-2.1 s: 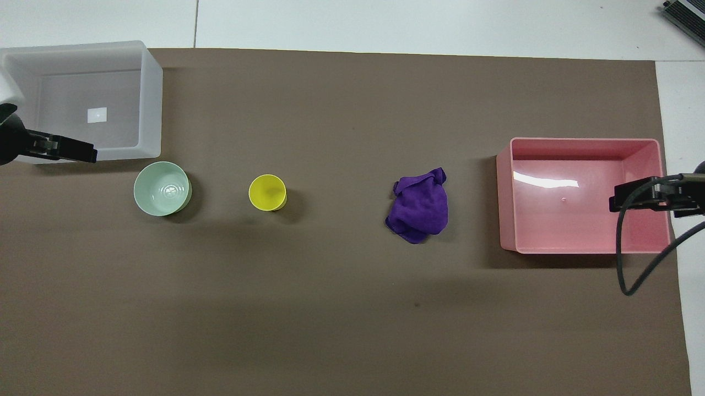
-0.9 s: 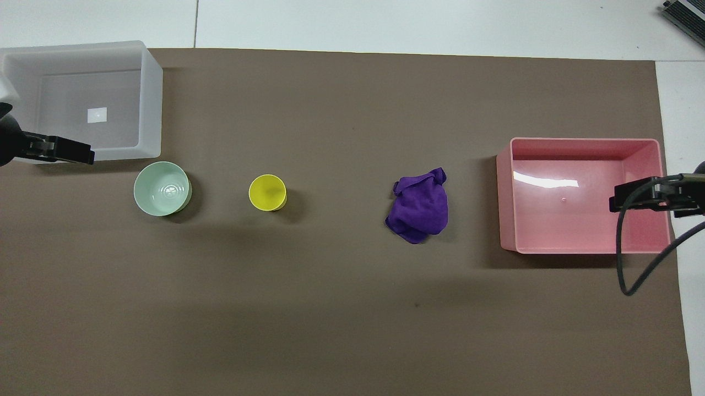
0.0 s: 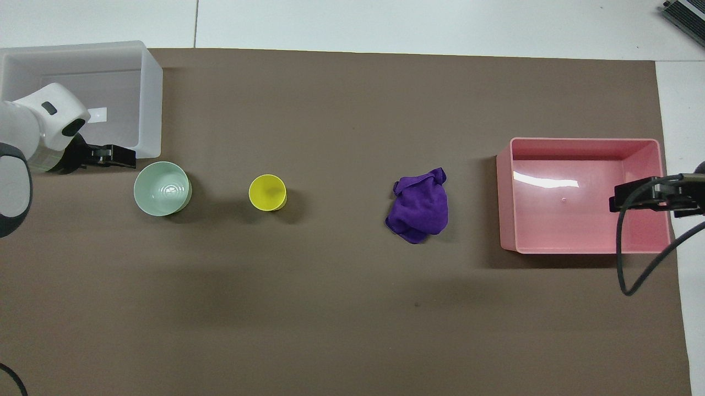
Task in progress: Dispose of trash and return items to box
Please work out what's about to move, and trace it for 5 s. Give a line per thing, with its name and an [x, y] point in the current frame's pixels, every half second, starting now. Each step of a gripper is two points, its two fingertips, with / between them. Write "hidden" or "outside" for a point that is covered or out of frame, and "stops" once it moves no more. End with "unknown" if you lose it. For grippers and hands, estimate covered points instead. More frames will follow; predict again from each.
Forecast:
pale green bowl: [162, 188] [162, 188] [162, 188] [165, 187] [143, 155] [111, 109] [95, 86] [98, 88] [106, 98] stops
purple cloth: [419, 207] [419, 207] [419, 207] [419, 207] [419, 209] [421, 211] [447, 196] [506, 180] [580, 174] [564, 193] [551, 193]
robot's left gripper: [130, 161]/[84, 162] [152, 181]/[111, 181] [162, 185]/[129, 185] [147, 187]/[146, 187] [116, 157]/[115, 157] [72, 112]/[71, 112] [67, 84]/[66, 85] [72, 91]/[71, 92] [86, 97]/[71, 99] [95, 84]/[51, 80] [169, 130]/[125, 123]
robot's right gripper: [675, 210]/[615, 205] [647, 191]/[588, 189] [529, 176]/[480, 181] [442, 184]/[403, 190] [440, 205]/[404, 211] [425, 211]/[417, 212] [436, 197]/[431, 197] [554, 162]/[549, 162] [601, 167]/[596, 168] [574, 191]/[570, 191] [587, 178]/[553, 179]

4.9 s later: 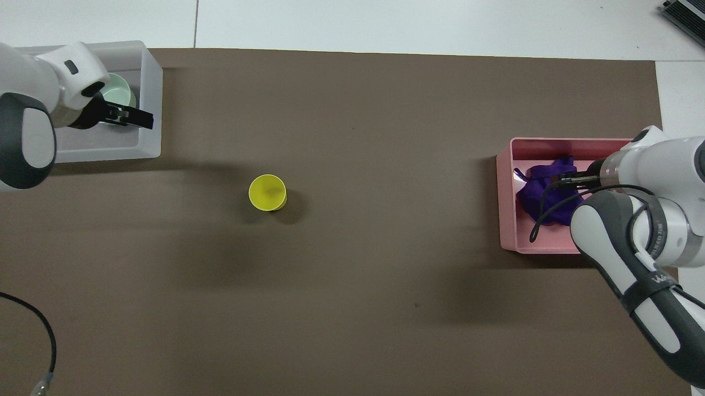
yellow cup: [268, 192] [268, 192] [268, 192] [256, 181] [220, 148] [149, 110] [71, 84] [84, 86] [100, 94] [102, 100] [101, 101]
robot's left gripper: [146, 120]/[102, 113] [237, 159]/[195, 152] [264, 187]/[225, 179] [257, 190]/[249, 189] [225, 159]/[224, 159] [127, 103]/[126, 103] [39, 83]/[38, 84] [67, 88]/[65, 88] [80, 93]/[78, 93] [91, 91]/[65, 95] [114, 92]/[67, 84]
robot's right gripper: [580, 183]/[553, 184] [587, 178]/[541, 175] [640, 183]/[584, 178] outside/[643, 196] [691, 210]/[628, 200] [686, 213]/[623, 208] [678, 215]/[616, 210] [678, 215]/[616, 208] [672, 215]/[611, 208] stops

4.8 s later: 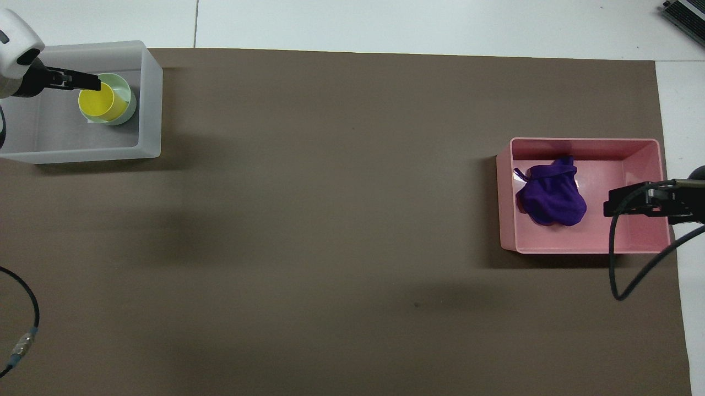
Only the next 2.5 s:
robot's left gripper: [94, 82]/[48, 78] [130, 129]/[81, 116] [92, 161]/[34, 146] [71, 166]/[11, 154] [74, 166]/[13, 161] [69, 166]/[8, 164]

